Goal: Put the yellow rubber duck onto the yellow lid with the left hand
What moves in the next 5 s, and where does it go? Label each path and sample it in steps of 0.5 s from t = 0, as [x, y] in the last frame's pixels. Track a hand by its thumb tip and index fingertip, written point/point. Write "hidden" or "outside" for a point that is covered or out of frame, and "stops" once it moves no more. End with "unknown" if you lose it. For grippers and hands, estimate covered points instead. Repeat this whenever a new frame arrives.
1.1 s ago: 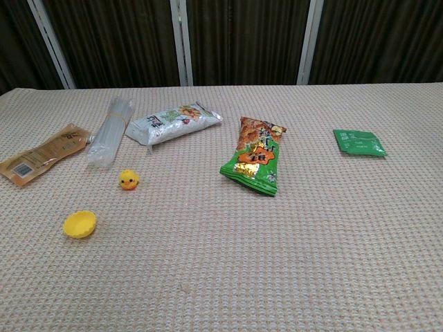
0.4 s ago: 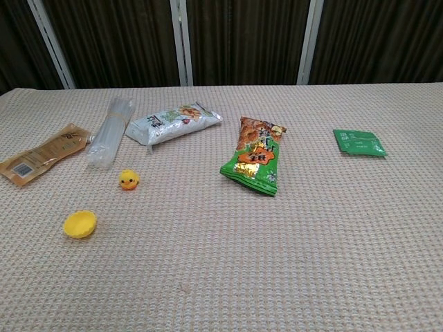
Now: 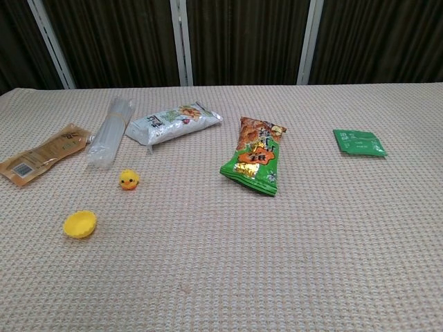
yellow rubber duck: [129, 180] [129, 180] [129, 180] [129, 180] [129, 180] [130, 178] [125, 171] [99, 175] [73, 203] [70, 216] [75, 218]
left robot hand: outside [9, 111]/[14, 59] [95, 169]/[109, 136] [112, 180]/[123, 154] [120, 187]/[129, 166] [125, 186]/[130, 169] [119, 178]/[124, 161] [91, 183]/[100, 165] [64, 211]/[76, 193] [61, 224]/[74, 206] [66, 225]/[78, 207]

